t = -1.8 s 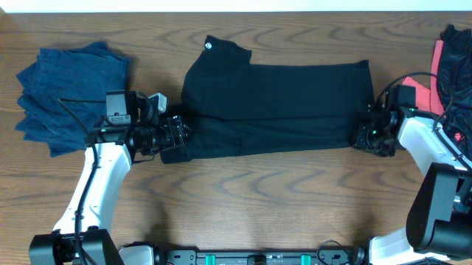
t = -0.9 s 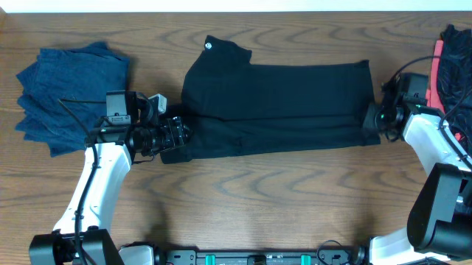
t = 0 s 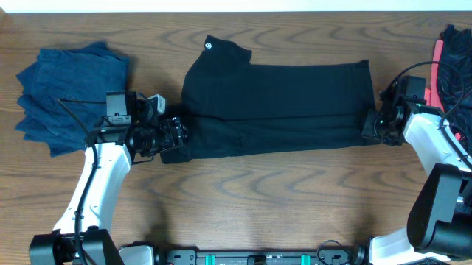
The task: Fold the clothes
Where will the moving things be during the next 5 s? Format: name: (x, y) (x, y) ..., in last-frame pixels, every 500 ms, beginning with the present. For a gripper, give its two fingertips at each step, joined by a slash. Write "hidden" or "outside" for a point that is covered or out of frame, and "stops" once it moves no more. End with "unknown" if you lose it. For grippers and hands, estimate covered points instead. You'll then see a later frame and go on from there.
robot's left gripper: (168, 140)/(190, 134) (168, 140)/(190, 134) (168, 140)/(190, 134) (168, 140)/(190, 134) (168, 140)/(190, 134) (168, 140)/(190, 134) (168, 140)/(190, 134) (168, 140)/(190, 134) (168, 140)/(190, 134) (170, 140)/(192, 134) (194, 145)/(215, 143)
robot's right gripper: (364, 129)/(375, 133) (366, 135)/(377, 139) (365, 134)/(376, 137) (364, 134)/(375, 137) (363, 134)/(373, 137) (362, 134)/(371, 136) (362, 136)/(368, 137) (364, 136)/(364, 136) (362, 92)/(377, 97) (365, 118)/(368, 119) (359, 132)/(365, 134)

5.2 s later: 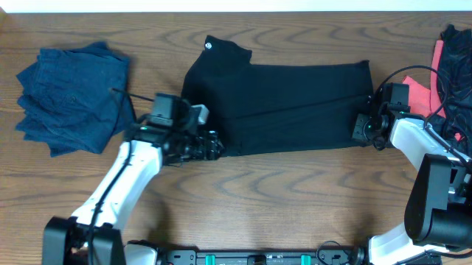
black t-shirt: (271, 107) (271, 107) (271, 107) (271, 107) (271, 107) (271, 107) (274, 113) (282, 125) stops
robot's left gripper: (201, 150)/(224, 150) (217, 141)/(241, 147) (227, 148)/(238, 151) (230, 133)/(231, 134) (217, 91)/(245, 100) (191, 125)/(220, 130) (169, 145)/(198, 144) (166, 160)/(195, 158) (167, 167)/(198, 164) (183, 134)/(216, 131) (222, 135)/(251, 145)
robot's right gripper: (358, 132)/(365, 135) (358, 134)/(365, 136) (358, 134)/(365, 136) (358, 134)/(365, 136) (358, 135)/(365, 137) (358, 135)/(365, 137) (363, 151)/(363, 151) (376, 168)/(376, 169) (377, 167)/(380, 168) (381, 134)/(398, 144) (387, 132)/(405, 143)

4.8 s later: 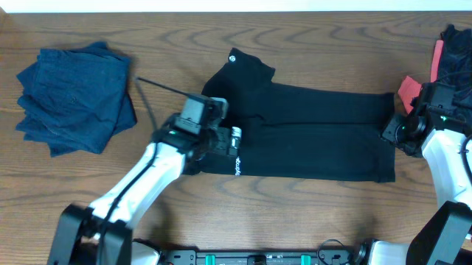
robot's left gripper: (210, 134)/(241, 141) (229, 141)/(255, 153) (227, 140)/(240, 146) (231, 136)/(234, 137) (229, 127)/(232, 128) stops
robot's right gripper: (387, 132)/(405, 142) (387, 133)/(405, 144) (387, 134)/(405, 144) (388, 133)/(405, 143) (384, 129)/(402, 140) (382, 124)/(397, 136) (384, 121)/(396, 132) (382, 125)/(393, 135) (388, 130)/(388, 130) (388, 133)/(389, 134) (388, 143)/(390, 144)

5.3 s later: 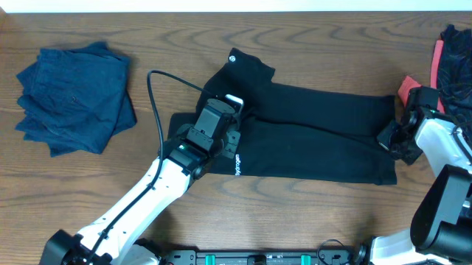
robot's left gripper: (225, 125)/(228, 127) (210, 132)/(214, 133) (209, 142)/(213, 144) (203, 150)/(207, 151) (201, 152)/(205, 154) (208, 137)/(212, 139) (213, 135)/(217, 137) (213, 135)/(221, 137) (210, 116)/(235, 123) (198, 71)/(233, 80) (214, 52)/(244, 61)
robot's right gripper: (391, 151)/(391, 151) (394, 165)/(394, 165) (387, 182)/(387, 182) (380, 188)/(380, 188) (383, 185)/(383, 185) (396, 177)/(396, 177) (400, 170)/(400, 170) (401, 155)/(402, 156) (391, 143)/(399, 152) (382, 103)/(407, 122) (375, 101)/(401, 119)

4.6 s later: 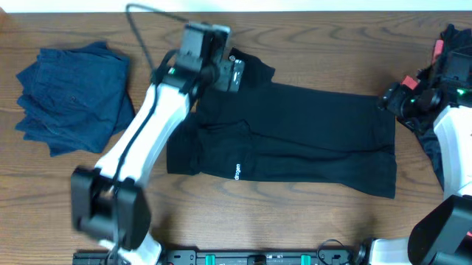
black t-shirt: (285, 132) (285, 132) (285, 132) (285, 133) (285, 133) (285, 133) (283, 133) (281, 141) (280, 150) stops
robot's left gripper: (203, 61)/(237, 71) (215, 52)/(245, 61) (223, 61)/(242, 68) (230, 64)/(230, 65) (224, 69)/(225, 69) (224, 72)/(225, 72) (212, 61)/(212, 61) (208, 98)/(209, 98) (203, 128)/(204, 128) (200, 142)/(201, 142) (200, 151)/(203, 151)
robot's right gripper: (378, 101)/(404, 119) (375, 101)/(401, 119) (375, 102)/(401, 120) (383, 92)/(409, 109) (376, 93)/(397, 108) (388, 96)/(388, 96) (389, 100)/(389, 100) (391, 120)/(391, 120) (396, 138)/(396, 138) (392, 157)/(392, 157) (394, 157)/(394, 157)

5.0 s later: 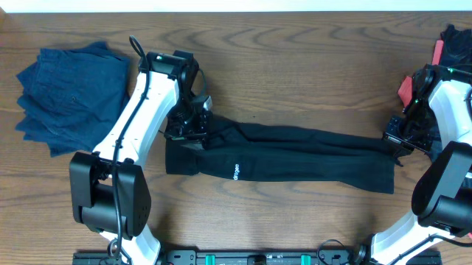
black t-shirt: (280, 152) (280, 152) (279, 152) (279, 152) (279, 152) (279, 151) (286, 147) (294, 143) (278, 145) (272, 146) (271, 146)
robot's left gripper: (200, 151)/(203, 151) (196, 151)/(210, 152) (198, 145)/(211, 146) (197, 146)/(211, 146) (197, 146)/(211, 146) (197, 146)/(211, 146) (199, 142)/(212, 143) stops
robot's right gripper: (394, 157)/(394, 157) (394, 157)/(394, 157) (395, 162)/(397, 163) (396, 160)/(409, 165) (379, 165)/(406, 177) (379, 165)/(379, 165) (390, 146)/(390, 146) (402, 129)/(402, 129) (341, 122)/(341, 122) (317, 134)/(322, 134) (291, 130)/(299, 130)

